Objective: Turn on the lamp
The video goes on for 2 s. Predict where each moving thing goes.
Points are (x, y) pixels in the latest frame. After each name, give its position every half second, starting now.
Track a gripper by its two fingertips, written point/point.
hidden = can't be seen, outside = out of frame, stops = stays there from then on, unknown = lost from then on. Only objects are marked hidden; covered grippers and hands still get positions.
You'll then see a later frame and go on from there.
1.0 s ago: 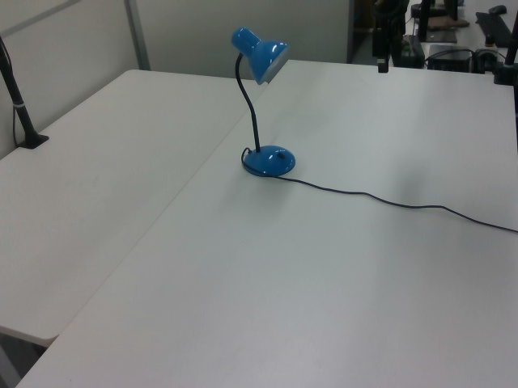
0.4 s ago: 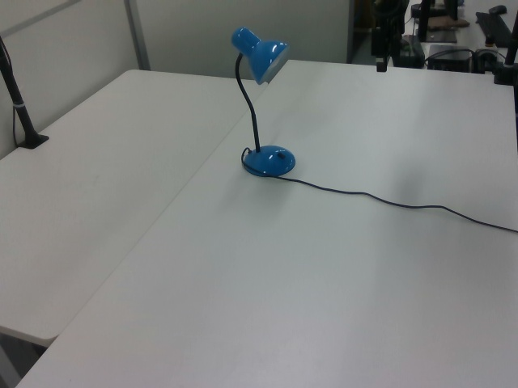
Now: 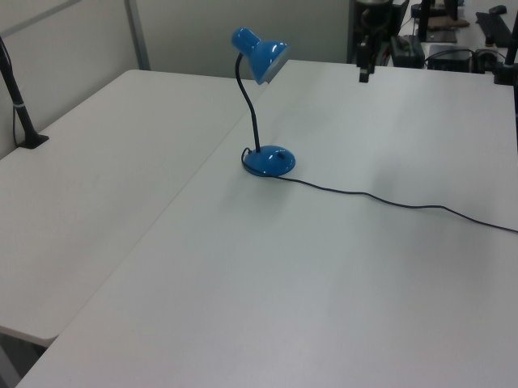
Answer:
gripper: (372, 72)/(366, 81) (307, 116)/(307, 116) (284, 146)/(284, 146) (278, 151)/(278, 151) (276, 151)/(276, 151)

